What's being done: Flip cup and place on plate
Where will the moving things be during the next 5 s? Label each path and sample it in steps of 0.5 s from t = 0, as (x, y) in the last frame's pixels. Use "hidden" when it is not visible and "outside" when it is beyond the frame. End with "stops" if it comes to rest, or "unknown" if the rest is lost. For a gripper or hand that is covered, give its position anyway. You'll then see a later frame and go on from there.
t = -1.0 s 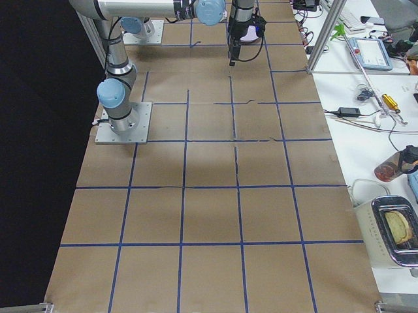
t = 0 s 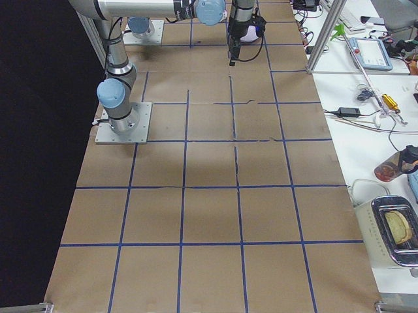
white cup: (223, 14) (223, 14) (223, 14) (223, 14) (223, 14) (223, 14) (224, 11) (224, 8) (225, 6) hidden hidden

